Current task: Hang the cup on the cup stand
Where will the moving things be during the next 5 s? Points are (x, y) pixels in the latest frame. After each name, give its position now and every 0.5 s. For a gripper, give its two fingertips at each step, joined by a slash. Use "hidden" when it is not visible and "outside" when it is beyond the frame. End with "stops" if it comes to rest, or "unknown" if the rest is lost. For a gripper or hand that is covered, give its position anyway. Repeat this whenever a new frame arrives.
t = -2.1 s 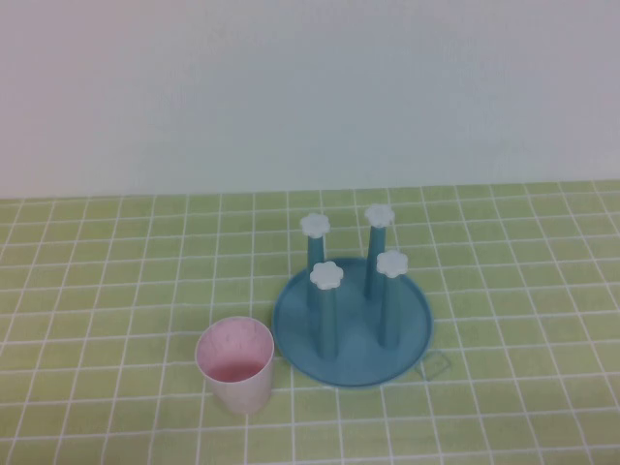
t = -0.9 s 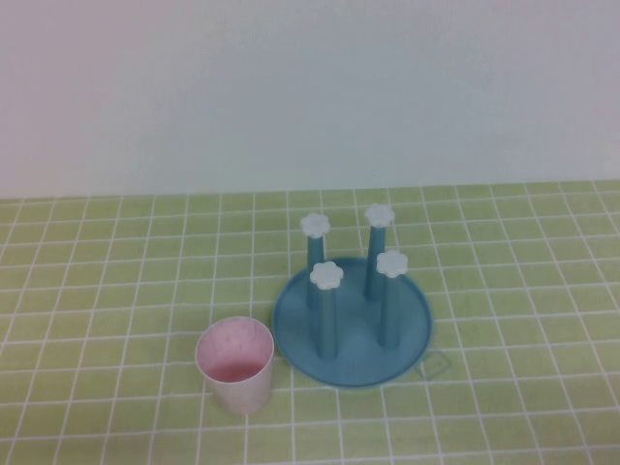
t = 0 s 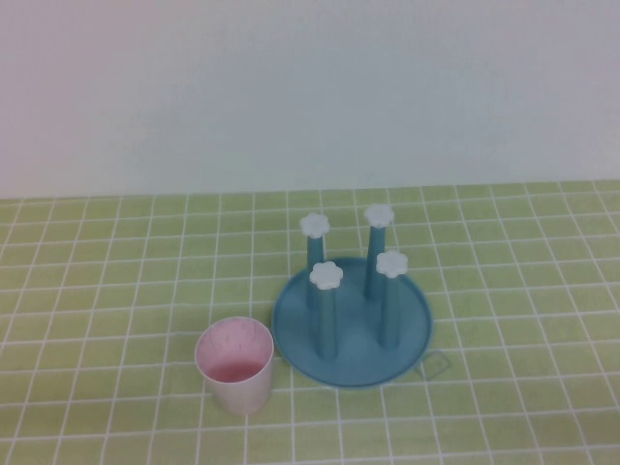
pink cup: (235, 364) (235, 364) (235, 364) (235, 364) (235, 364) (235, 364) (285, 308) (347, 238) (439, 221) (575, 284) (612, 295)
robot's left gripper: outside outside outside outside/(45, 336) (123, 298)/(159, 299) (175, 322)/(208, 335) (213, 346)/(224, 350) (284, 263)/(284, 263) (495, 210)/(495, 210) outside outside

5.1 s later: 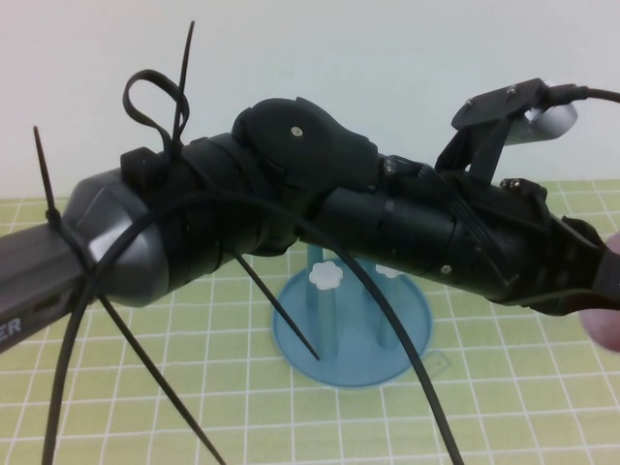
pink cup: (614, 294) (610, 290) (606, 287) (601, 288) (595, 289) (595, 289) (595, 289) (594, 288) (589, 282) (568, 175) (561, 98)
robot's left gripper: outside outside outside (609, 245)/outside (554, 187)/(606, 197) (517, 206)/(552, 223) outside outside outside (603, 133)/(603, 133) (613, 63)/(613, 63)

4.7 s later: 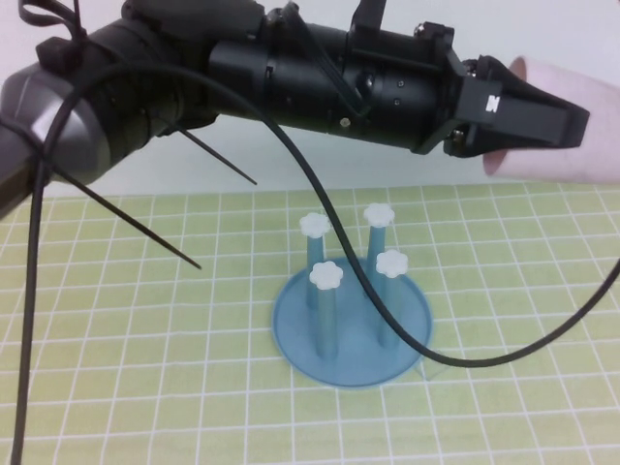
pink cup: (560, 124) (561, 81) (555, 106) hidden hidden hidden hidden hidden hidden hidden (553, 132)
robot's left gripper: (598, 116)/(598, 116) (595, 66)/(595, 66) (588, 66)/(588, 66) outside outside outside outside outside outside (540, 153)/(540, 153) (220, 62)/(220, 62)
robot's right gripper: outside outside outside outside outside outside outside outside outside outside (576, 63)/(613, 53)

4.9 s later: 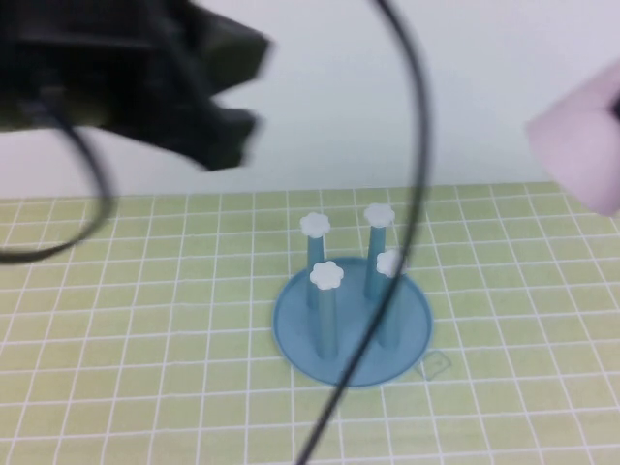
pink cup: (588, 136) (411, 117) (310, 167) (312, 201) (305, 248) (313, 246) (318, 244) (311, 244) stops
robot's left gripper: (254, 46)/(254, 46) (135, 170)/(135, 170) (81, 166)/(81, 166) (82, 158)/(82, 158) (81, 159)/(81, 159) stops
robot's right gripper: outside (381, 105)/(417, 73) (279, 163)/(314, 128) (281, 204)/(313, 169) (285, 226)/(320, 188) (283, 135)/(323, 94) outside outside outside outside outside

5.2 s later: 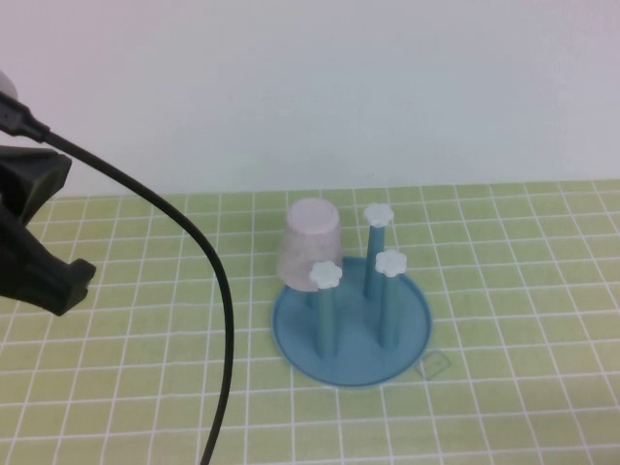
robot's left gripper: (80, 162)/(80, 162) (80, 162)/(80, 162) (80, 162)/(80, 162) (31, 90)/(31, 90) outside outside outside outside stops

